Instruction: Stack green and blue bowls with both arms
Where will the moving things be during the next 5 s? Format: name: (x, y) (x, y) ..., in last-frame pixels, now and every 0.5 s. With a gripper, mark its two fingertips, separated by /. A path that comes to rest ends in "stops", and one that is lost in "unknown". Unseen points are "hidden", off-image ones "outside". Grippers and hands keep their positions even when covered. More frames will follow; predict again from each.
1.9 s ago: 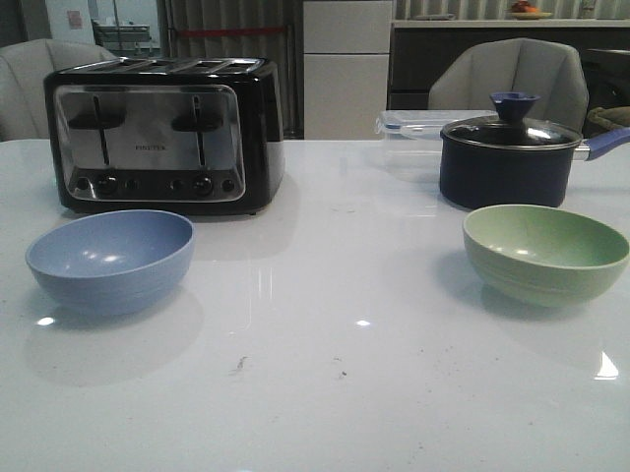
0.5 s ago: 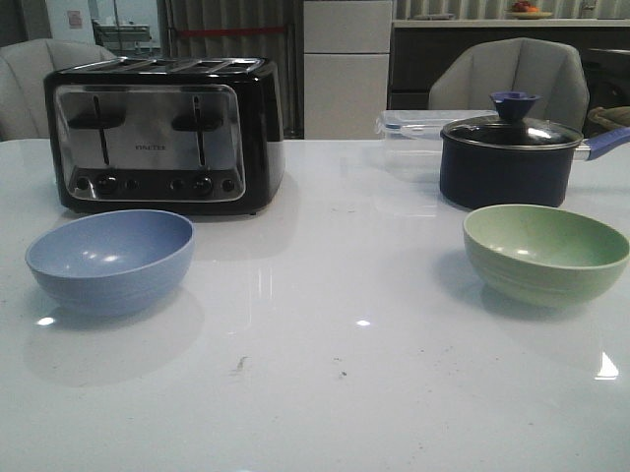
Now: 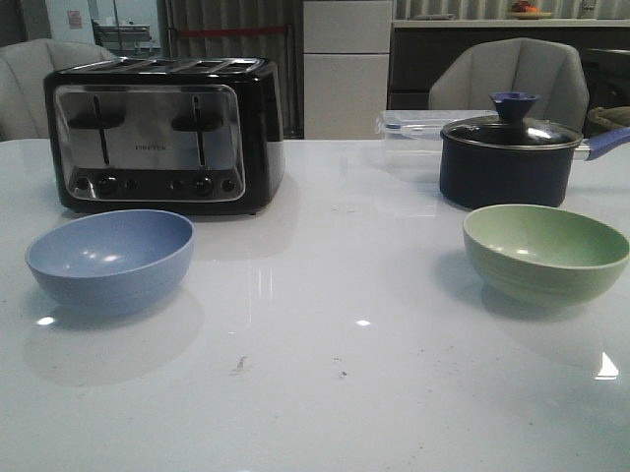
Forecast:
green bowl: (546, 255) (546, 255) (546, 255) (546, 255) (545, 254) (506, 256) (405, 264) (360, 286) (356, 300) stops
robot's right gripper: outside outside outside outside (583, 257)/outside (593, 238)/(615, 239) (433, 214)/(451, 211) (404, 280)/(426, 276) (390, 155)/(432, 152) (578, 85)/outside outside

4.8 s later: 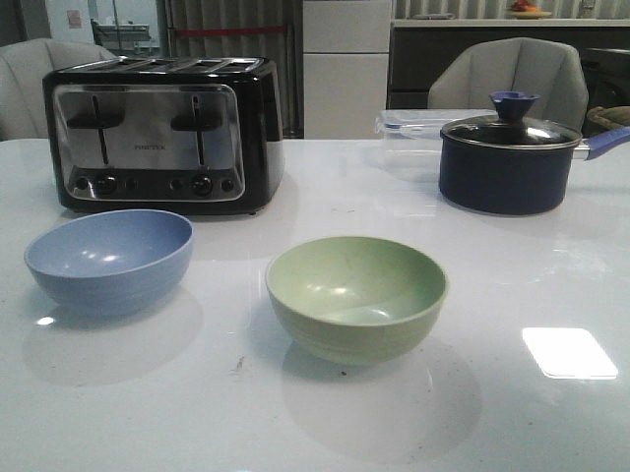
blue bowl: (110, 262) (110, 262) (110, 262) (106, 262) (133, 265) (224, 268) (315, 272) (356, 274) stops
robot's left gripper: outside outside (6, 266)/(69, 269) (34, 265)/(49, 266) (51, 185)/(65, 185) (206, 110)/(220, 109) (274, 226)/(286, 227) (280, 246)/(316, 249) (209, 53)/(256, 45) outside outside

